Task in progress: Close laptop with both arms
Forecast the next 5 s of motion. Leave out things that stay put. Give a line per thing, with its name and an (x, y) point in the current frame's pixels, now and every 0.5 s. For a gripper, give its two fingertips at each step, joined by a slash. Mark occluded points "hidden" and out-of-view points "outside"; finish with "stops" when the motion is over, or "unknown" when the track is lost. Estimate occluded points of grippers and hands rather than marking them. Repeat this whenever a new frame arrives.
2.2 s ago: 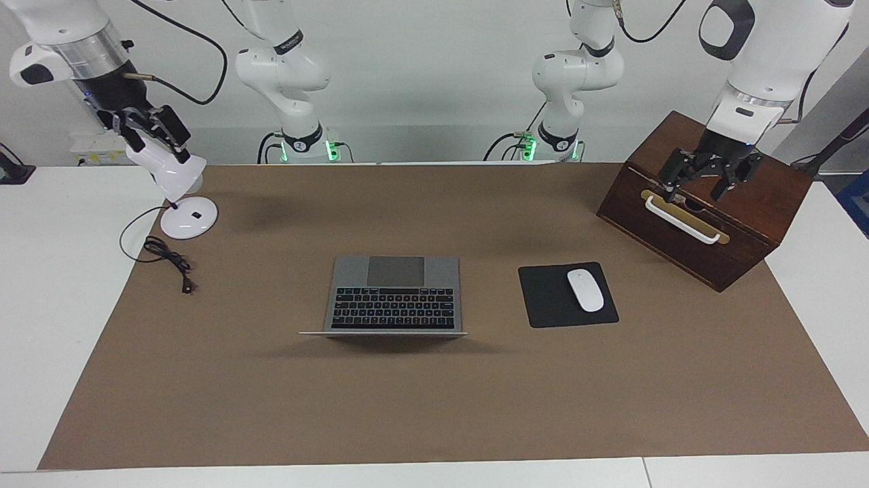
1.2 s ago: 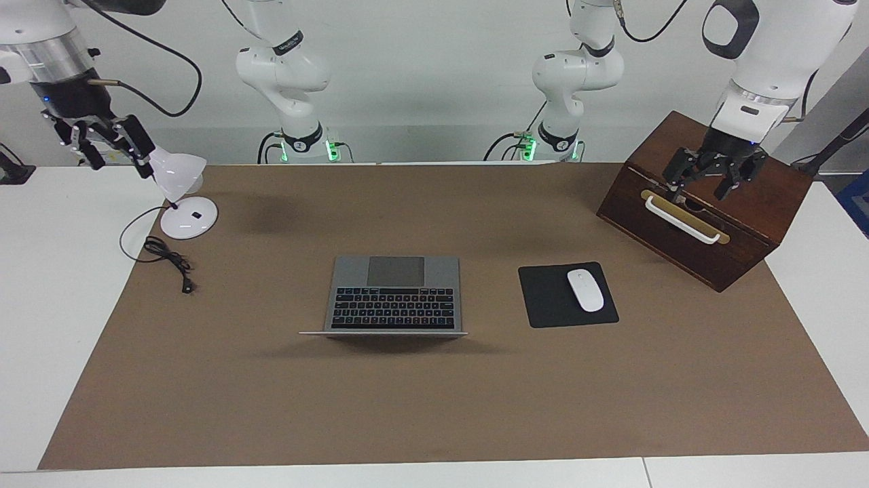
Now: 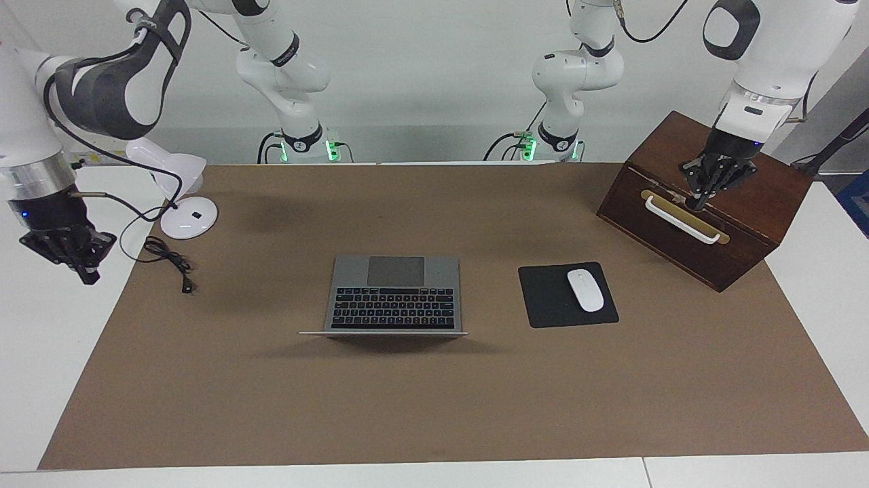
robot's left gripper: (697, 205)/(698, 205) (703, 209)/(704, 209) (688, 216)/(688, 216) (615, 229)/(616, 229) (560, 231)/(560, 231) (508, 242)/(509, 242) (484, 255)/(484, 255) (467, 261)/(468, 261) (457, 269)/(457, 269) stops
robot's right gripper: (92, 281)/(93, 281) (113, 330)/(113, 330) (148, 345)/(149, 345) (134, 346)/(134, 346) (174, 352)/(175, 352) (240, 354)/(240, 354) (292, 346)/(292, 346) (337, 340)/(337, 341) (348, 360)/(349, 360) (351, 383)/(352, 383) (363, 406)/(364, 406)

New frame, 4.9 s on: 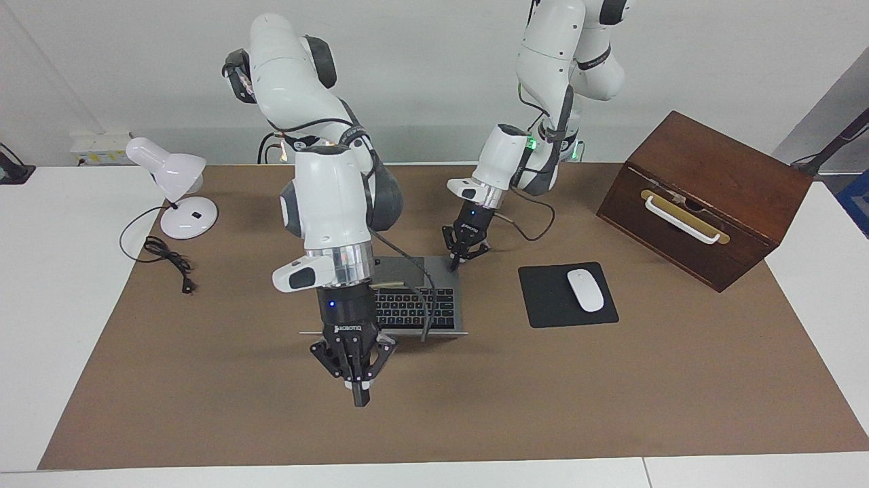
robot's right gripper: (360, 403)/(360, 404) (373, 417)/(374, 417) (389, 424)/(390, 424) (389, 424)/(390, 424) (397, 420)/(398, 420) (398, 406)/(398, 406) (387, 377)/(388, 377) (390, 359)/(390, 359) (379, 346)/(379, 347) (371, 315)/(371, 315) (388, 302)/(388, 302)

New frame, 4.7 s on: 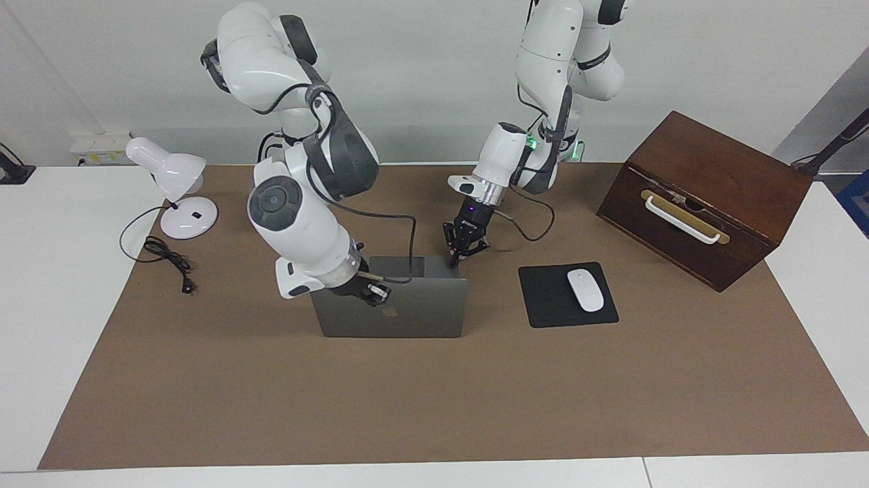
robot's left gripper: (453, 268)/(453, 268) (453, 268)/(453, 268) (453, 268)/(453, 268) (453, 268)/(453, 268) (453, 268)/(453, 268) (453, 268)/(453, 268) (454, 268)/(454, 268) (456, 269)/(457, 269) (480, 263)/(480, 263) (497, 250)/(497, 250) (530, 243)/(530, 243)
robot's right gripper: (375, 303)/(375, 303) (398, 299)/(398, 299) (392, 293)/(393, 293) (290, 284)/(290, 284) (188, 275)/(205, 276) (163, 218)/(216, 223) (206, 203)/(248, 213) (267, 187)/(311, 194) (236, 197)/(286, 201) (216, 201)/(269, 202) (193, 203)/(246, 204)

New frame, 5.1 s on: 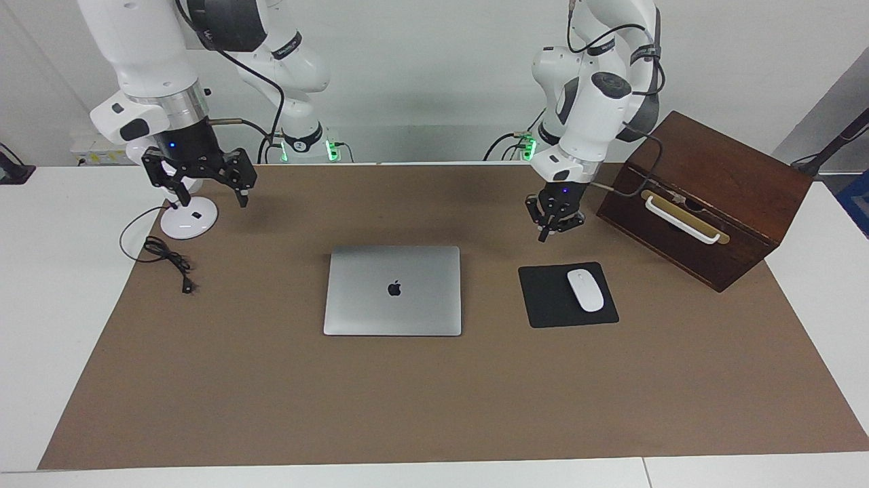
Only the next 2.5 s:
robot's left gripper: (544, 239)/(545, 239) (559, 226)/(593, 236) (611, 222)/(653, 228) (662, 207)/(704, 209) (681, 178)/(726, 180) (684, 180)/(729, 181)

